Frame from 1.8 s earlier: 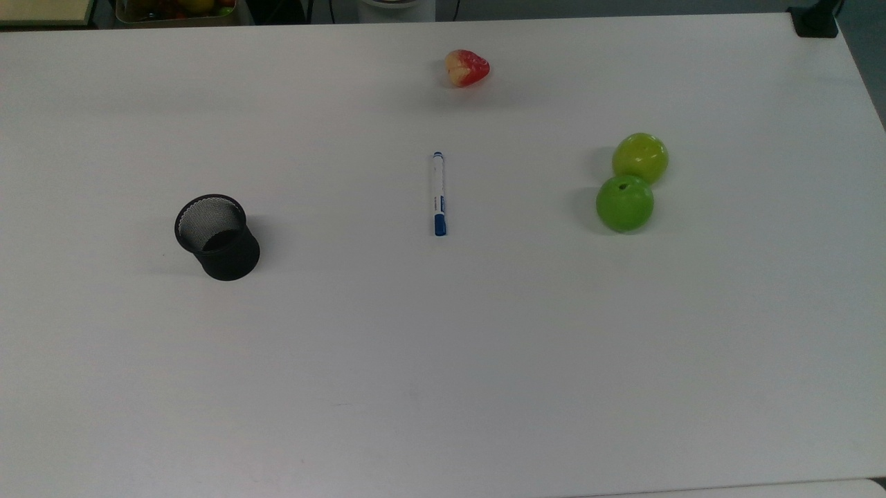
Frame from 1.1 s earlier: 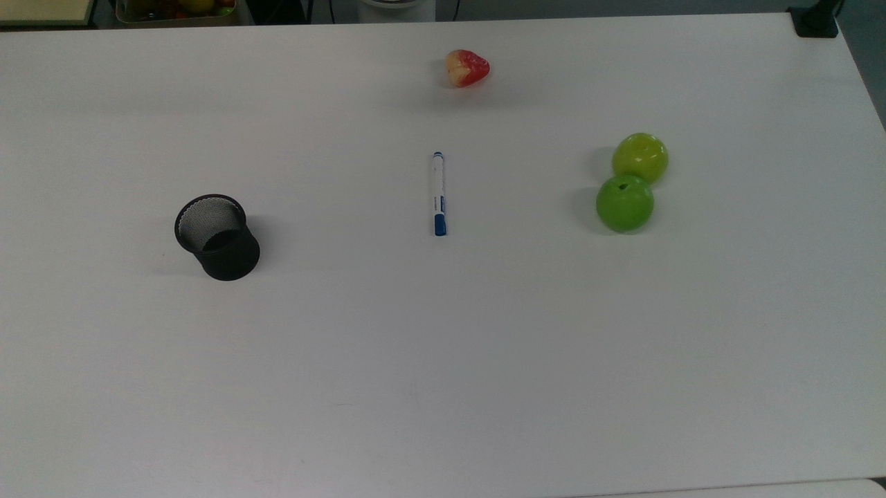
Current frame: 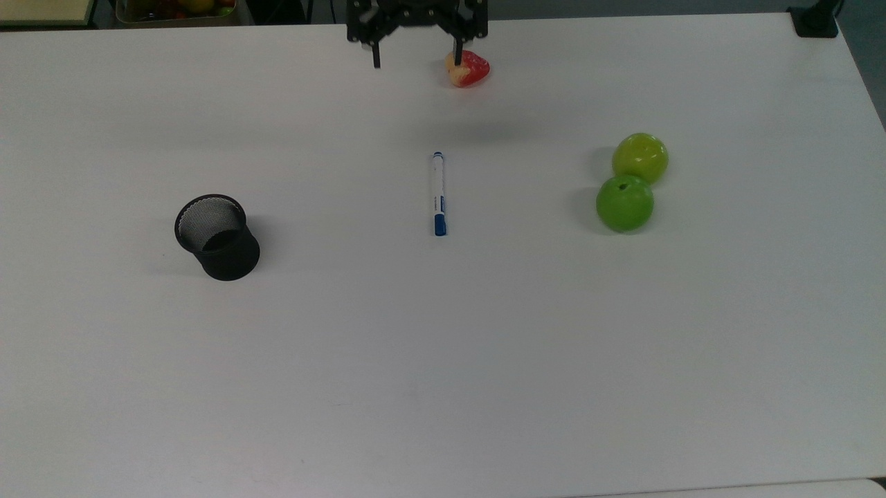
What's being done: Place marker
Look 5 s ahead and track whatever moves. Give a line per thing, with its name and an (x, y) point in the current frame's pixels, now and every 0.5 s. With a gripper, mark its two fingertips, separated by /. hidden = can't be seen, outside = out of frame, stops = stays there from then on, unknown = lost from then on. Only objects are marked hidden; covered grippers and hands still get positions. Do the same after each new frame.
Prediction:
white marker with blue cap: (439, 194) (439, 194) (439, 194) (439, 194) (439, 194) (439, 194) (439, 194) (439, 194) (438, 193) (436, 183) (425, 131)
gripper: (379, 61)/(452, 59) (392, 120)/(459, 116) (405, 160)/(467, 159) (409, 188)/(467, 186) (411, 204)/(467, 202) (416, 212)/(463, 211) (428, 215)/(449, 215) (433, 216)/(444, 215) (433, 216)/(444, 215) (432, 207)/(443, 207) (416, 149)/(429, 149)

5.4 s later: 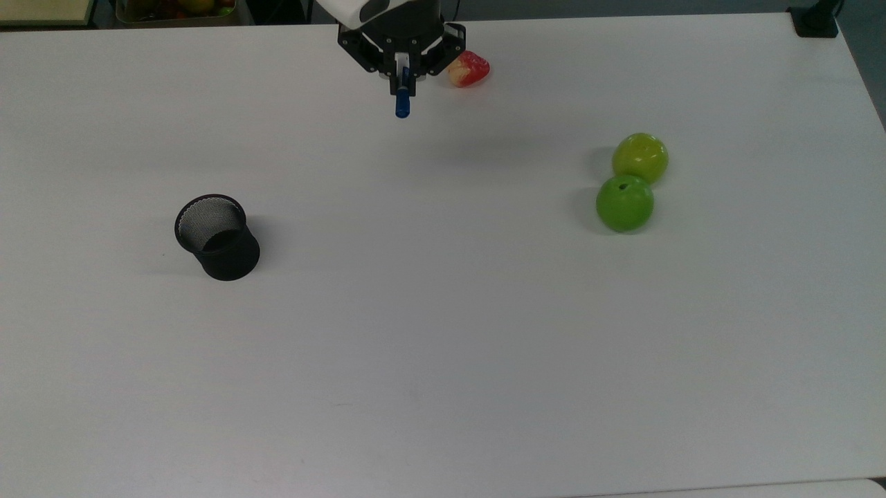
white marker with blue cap: (403, 73) (353, 73) (281, 85) (221, 113) (194, 152) (184, 191) (189, 223) (199, 237) (205, 239) (213, 239) (221, 238)
gripper: (395, 88)/(409, 89) (365, 88)/(379, 89) (258, 94)/(272, 96) (205, 129)/(220, 131) (174, 167)/(189, 170) (164, 205)/(179, 208) (170, 246)/(184, 249) (183, 259)/(196, 261) (187, 258)/(202, 261) (185, 257)/(206, 261) (164, 245)/(230, 259)

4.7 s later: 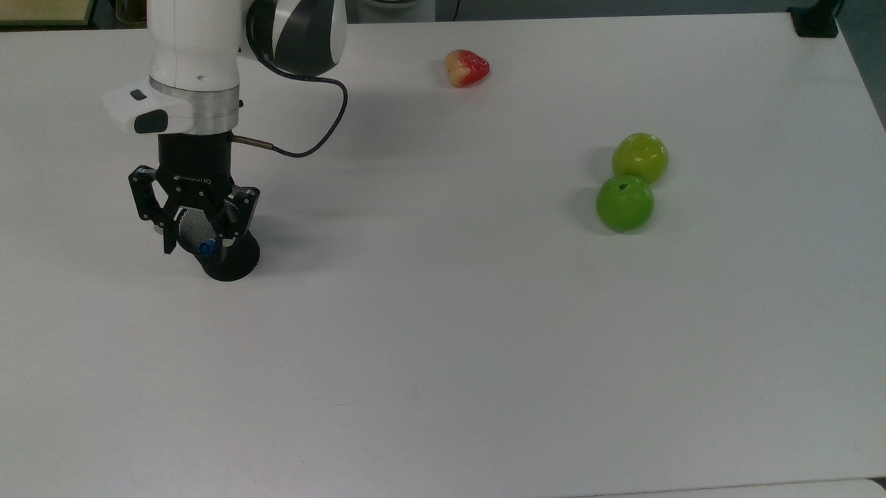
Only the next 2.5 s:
gripper: (174, 253)/(217, 261) (165, 244)/(236, 258) (172, 240)/(244, 254) (253, 173)/(330, 181) (309, 62)/(388, 65) outside

